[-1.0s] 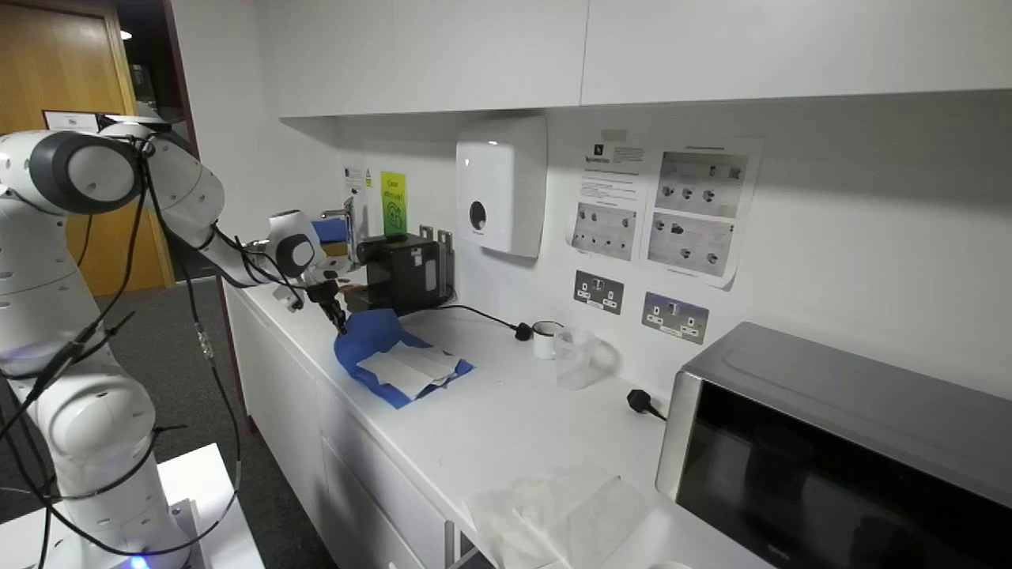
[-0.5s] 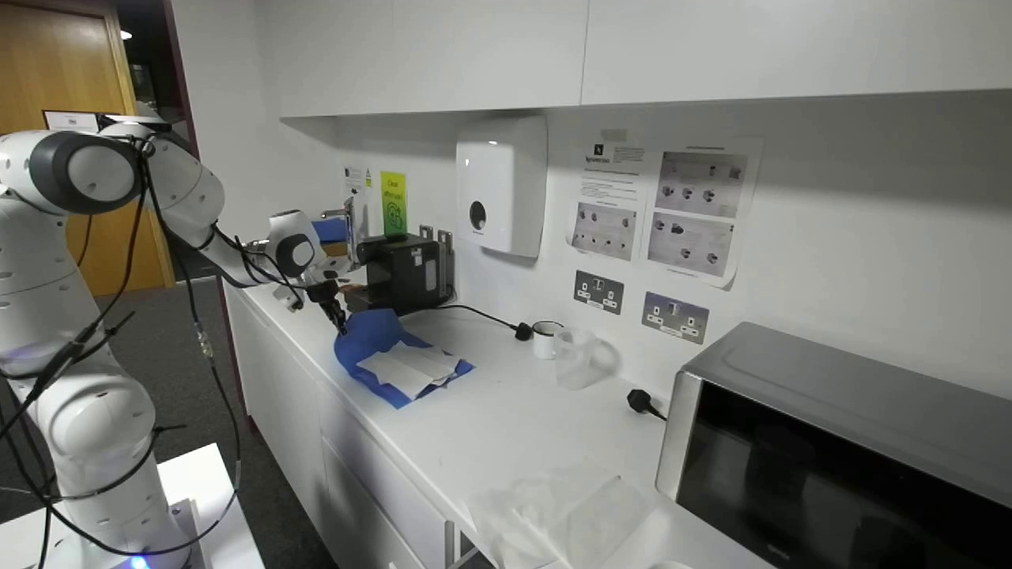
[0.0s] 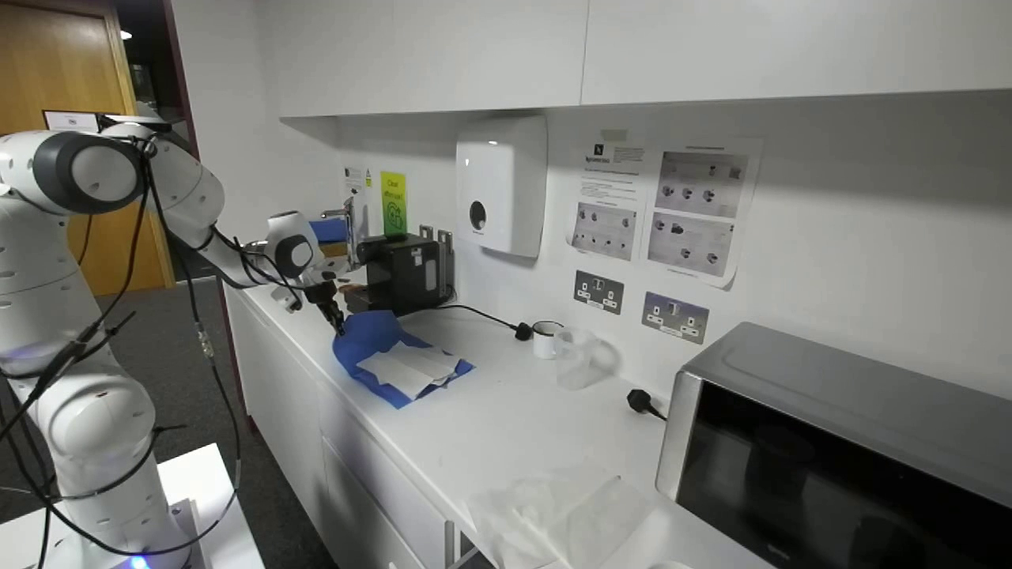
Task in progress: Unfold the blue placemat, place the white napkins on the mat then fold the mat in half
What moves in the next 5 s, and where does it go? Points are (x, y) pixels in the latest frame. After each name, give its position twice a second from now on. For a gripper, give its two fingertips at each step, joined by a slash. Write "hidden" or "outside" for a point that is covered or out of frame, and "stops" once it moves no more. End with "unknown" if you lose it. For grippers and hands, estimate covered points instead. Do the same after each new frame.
gripper: (343, 335)/(343, 335) (345, 326)/(345, 326) (349, 320)/(349, 320) (352, 315)/(352, 315) (358, 316)/(357, 316) (358, 320)/(357, 319) (361, 322)/(361, 322) (366, 323)/(366, 323) (374, 328)/(374, 327) (377, 329)/(377, 329) (378, 337)/(377, 326)

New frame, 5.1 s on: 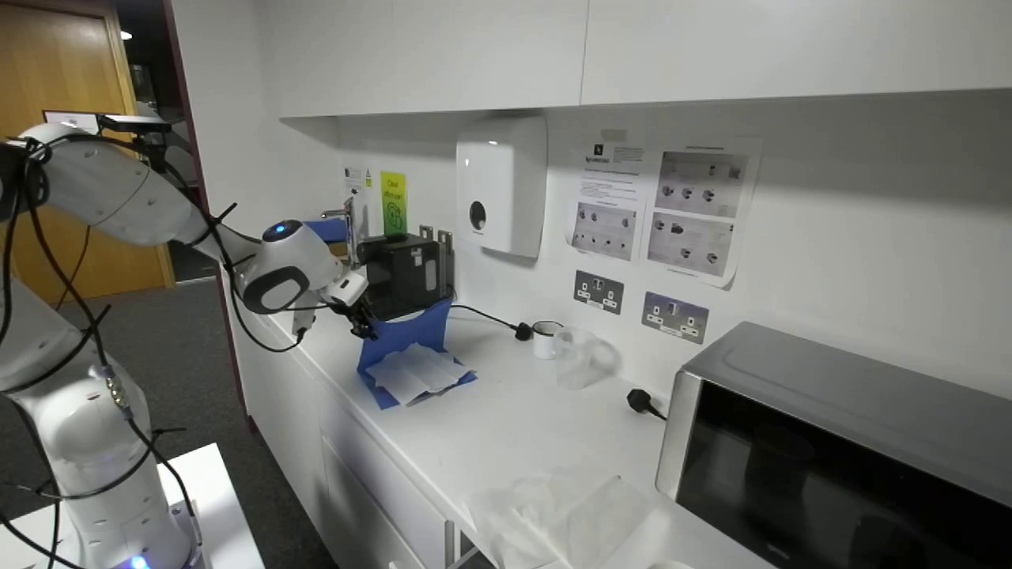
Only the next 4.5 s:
gripper: (378, 338)/(376, 325) (378, 347)/(376, 321) (382, 354)/(381, 330) (365, 344)/(364, 327) (354, 337)/(353, 324) (348, 327)/(348, 313) stops

